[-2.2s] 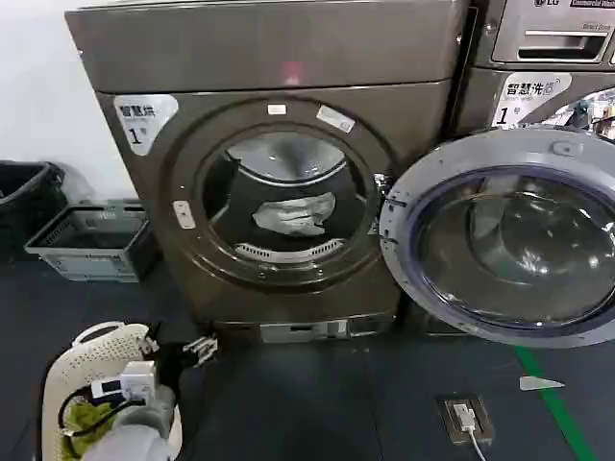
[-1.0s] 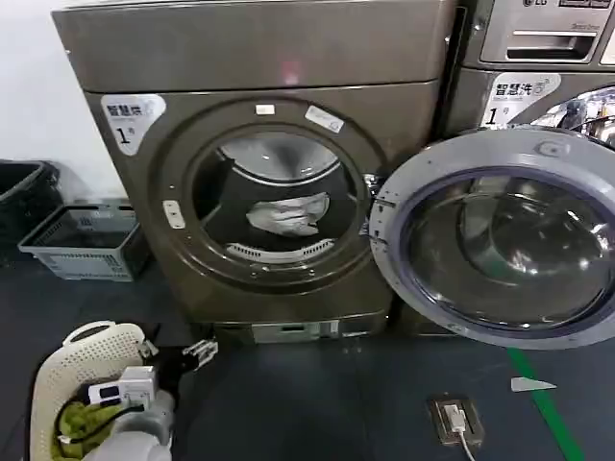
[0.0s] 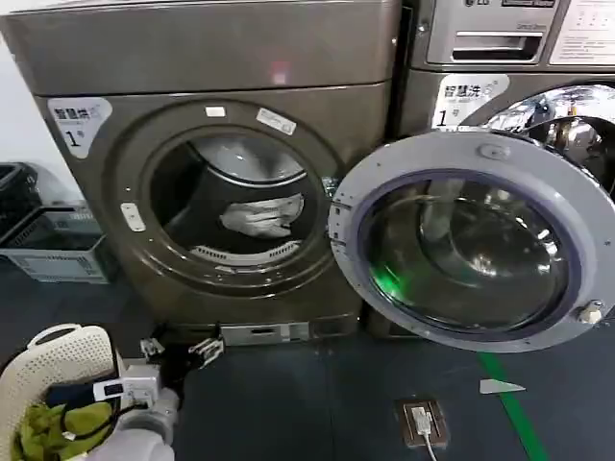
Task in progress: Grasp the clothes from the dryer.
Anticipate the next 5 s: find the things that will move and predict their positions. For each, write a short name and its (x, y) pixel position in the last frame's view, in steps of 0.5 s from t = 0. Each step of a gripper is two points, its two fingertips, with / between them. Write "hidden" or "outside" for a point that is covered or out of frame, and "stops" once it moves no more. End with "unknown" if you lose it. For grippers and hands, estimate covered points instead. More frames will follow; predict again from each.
gray cloth: (262, 215) (259, 215) (256, 216) (254, 221) (253, 228) (253, 237) (254, 248) (248, 258) (243, 271) (239, 285) (235, 299)

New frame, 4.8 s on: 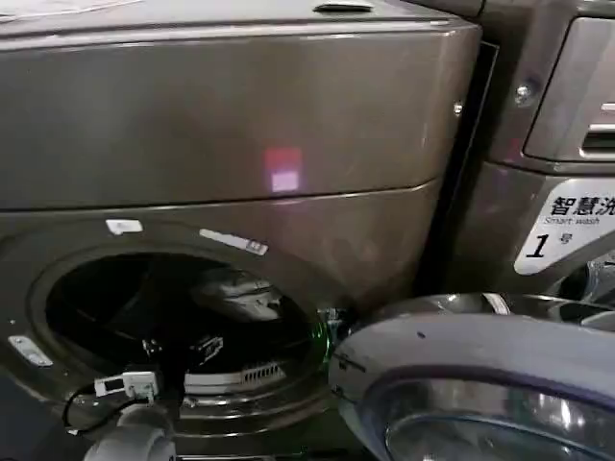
gray cloth: (236, 294) (234, 307) (235, 307) (235, 306) (234, 306) (234, 306) (233, 305) (233, 305) (233, 306) (233, 303) (231, 288)
black robot gripper: (165, 322)/(215, 323) (167, 319)/(216, 320) (181, 295)/(223, 297) (189, 280)/(227, 282) (187, 276)/(224, 280) (187, 276)/(222, 281) (189, 283)/(223, 288) (194, 289)/(222, 295) (204, 295)/(221, 299) (211, 296)/(220, 299) (209, 276)/(217, 279)

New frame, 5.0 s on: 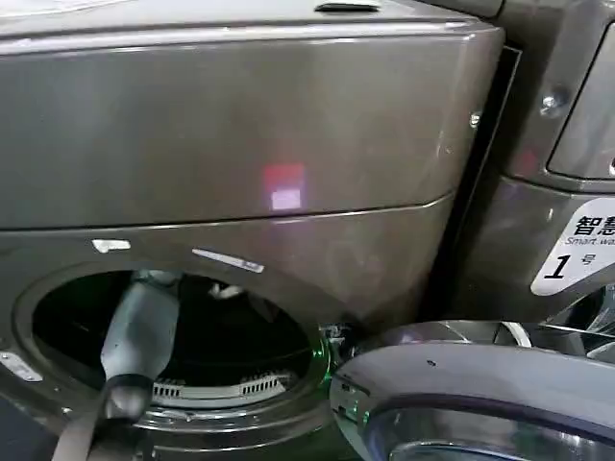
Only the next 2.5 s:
black robot gripper: (209, 276)/(217, 279) (200, 242)/(208, 244) (198, 224)/(206, 226) (199, 219)/(207, 221) stops

